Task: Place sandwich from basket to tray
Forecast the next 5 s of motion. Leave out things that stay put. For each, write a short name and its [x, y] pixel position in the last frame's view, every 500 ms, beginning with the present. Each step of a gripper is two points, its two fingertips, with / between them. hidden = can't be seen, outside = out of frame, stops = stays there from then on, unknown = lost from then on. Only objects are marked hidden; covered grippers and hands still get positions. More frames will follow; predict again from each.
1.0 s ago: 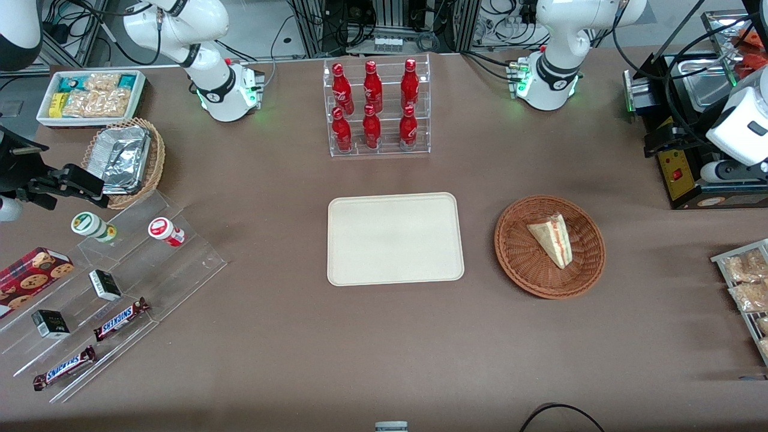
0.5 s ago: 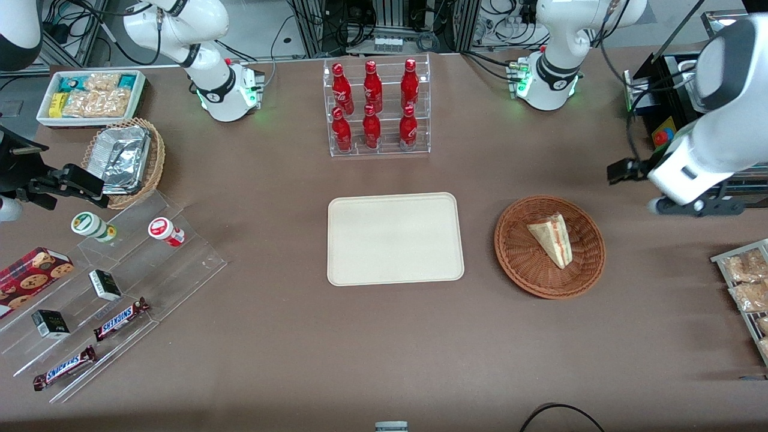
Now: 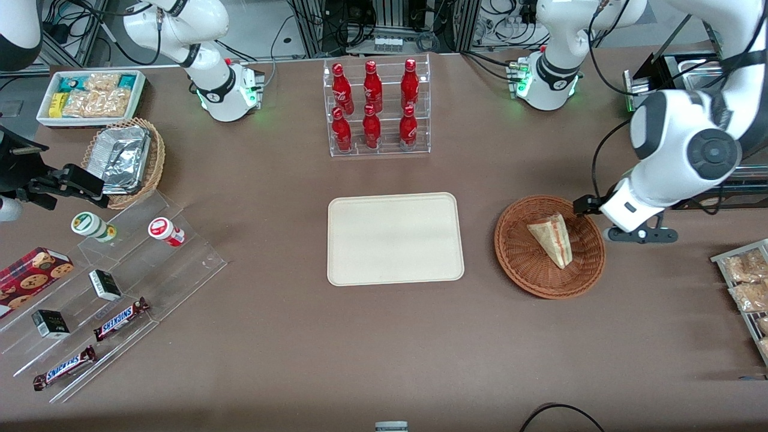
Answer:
triangular sandwich: [552, 239] [552, 239] [552, 239] [552, 239] [555, 240] [531, 235] [470, 239] [436, 237] [418, 237] [400, 238] [399, 237]
gripper: [580, 214]/[619, 214] [562, 223]/[595, 215] [546, 234]/[572, 216] [542, 233]/[564, 218] [552, 228]/[559, 222] [533, 218]/[540, 215] [468, 218]/[474, 217] [417, 210]/[422, 209] [399, 216]/[404, 215] [396, 221]/[401, 220] [385, 226]/[408, 220]

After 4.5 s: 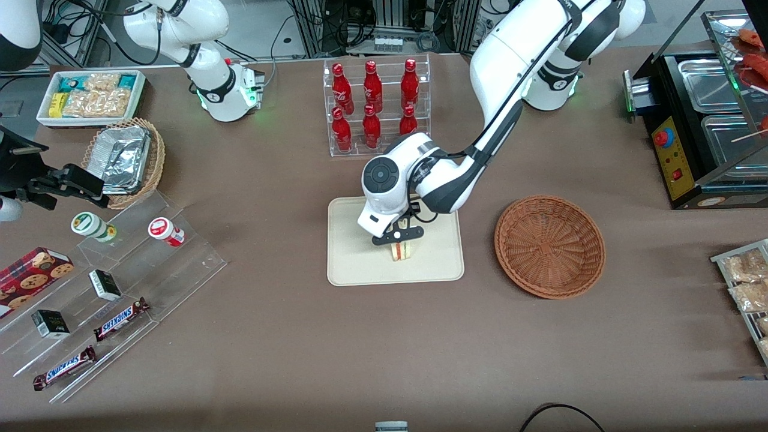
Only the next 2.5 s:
gripper: [396, 221]/[401, 220] [384, 226]/[408, 220] [386, 224]/[420, 214] [435, 234]/[470, 222] [507, 227]/[545, 218] [561, 187]/[604, 185]

